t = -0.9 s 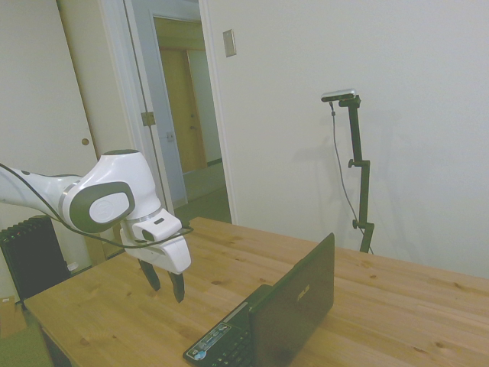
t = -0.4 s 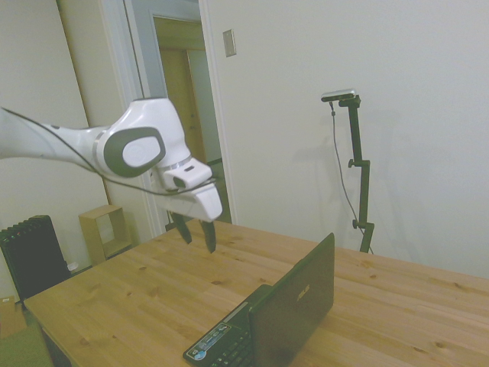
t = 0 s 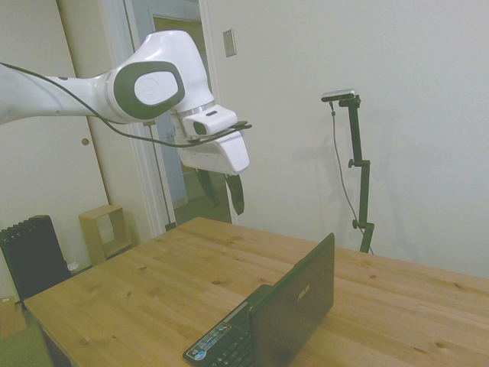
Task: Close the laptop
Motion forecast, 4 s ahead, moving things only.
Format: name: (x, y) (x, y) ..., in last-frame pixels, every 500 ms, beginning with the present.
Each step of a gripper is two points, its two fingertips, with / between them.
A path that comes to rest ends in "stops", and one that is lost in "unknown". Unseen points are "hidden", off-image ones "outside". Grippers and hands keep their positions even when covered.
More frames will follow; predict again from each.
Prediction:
black laptop: (269, 321) (269, 321) (269, 321) (269, 321) (269, 321) (269, 321) (269, 321) (263, 324) (257, 326)
gripper: (239, 210)/(217, 203) (289, 228)/(262, 212) (363, 291)/(326, 262) (362, 322)/(327, 291) (350, 321)/(319, 293) (338, 309)/(322, 295) (321, 292)/(316, 288) (292, 276)/(292, 276) (254, 289)/(254, 289)

